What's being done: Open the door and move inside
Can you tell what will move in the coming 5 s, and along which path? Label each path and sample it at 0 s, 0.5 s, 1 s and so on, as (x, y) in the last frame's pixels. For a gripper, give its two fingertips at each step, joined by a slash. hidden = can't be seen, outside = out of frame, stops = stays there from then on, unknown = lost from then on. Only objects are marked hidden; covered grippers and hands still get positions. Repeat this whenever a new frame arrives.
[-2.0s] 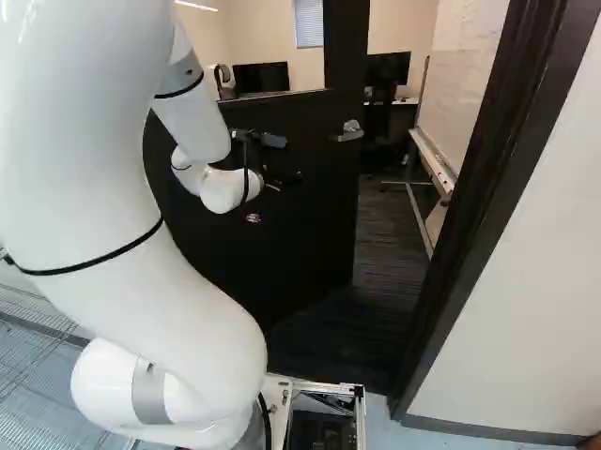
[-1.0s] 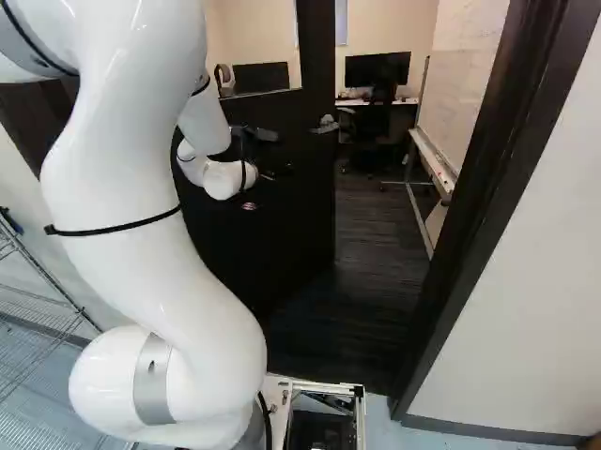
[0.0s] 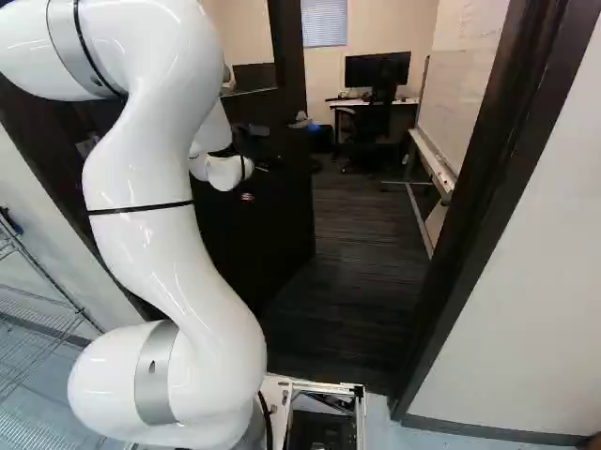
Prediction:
dark wooden door with window: (212, 163) (203, 162) (197, 161) (191, 160) (185, 159) (179, 158) (172, 158) (166, 157) stops
black robot gripper: (279, 157)/(283, 162) (272, 154)/(275, 159) (264, 153)/(268, 157) (257, 153)/(260, 157) (249, 153)/(252, 157) (241, 153)/(245, 158) (235, 154)/(238, 158) (229, 155)/(233, 159) (231, 155)/(235, 159) (242, 155)/(246, 160) (255, 157)/(259, 161)

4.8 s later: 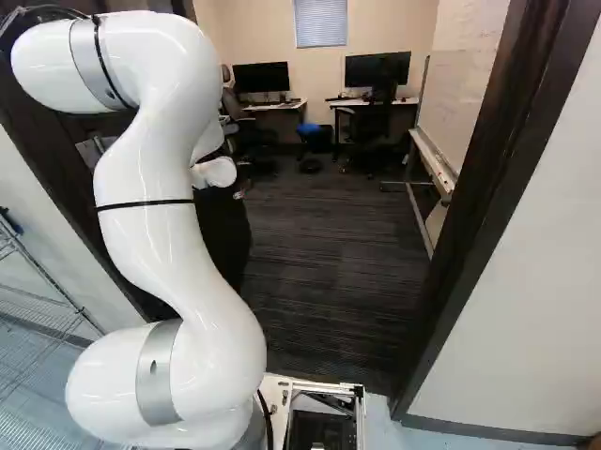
black robot gripper: (251, 156)/(254, 160) (262, 158)/(265, 163) (271, 161)/(275, 165) (279, 164)/(283, 169) (284, 168)/(288, 173) (287, 172)/(291, 178) (290, 176)/(295, 182) (294, 186)/(299, 192) (297, 197)/(303, 203) (300, 208)/(305, 215) (300, 212)/(306, 220)

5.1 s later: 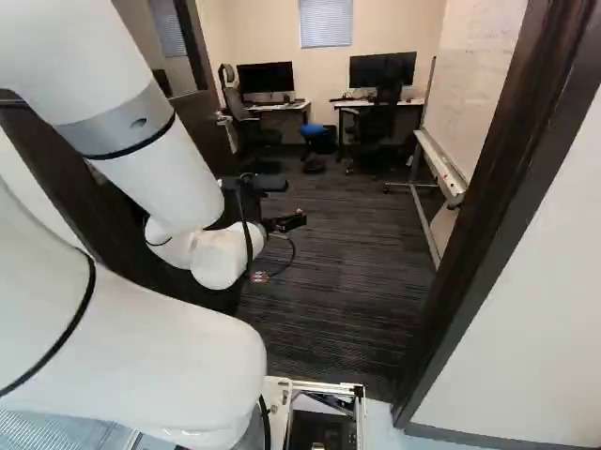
dark wooden door with window: (164, 159) (153, 164) (138, 171) (123, 180) (104, 192) (84, 205) (69, 217) (57, 228) (45, 240) (34, 251) (21, 272)

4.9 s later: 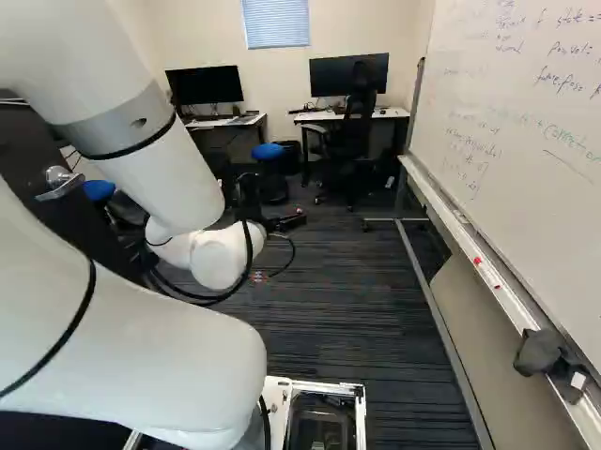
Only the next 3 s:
dark wooden door with window: (23, 262) (14, 309) (9, 337) hidden hidden hidden hidden

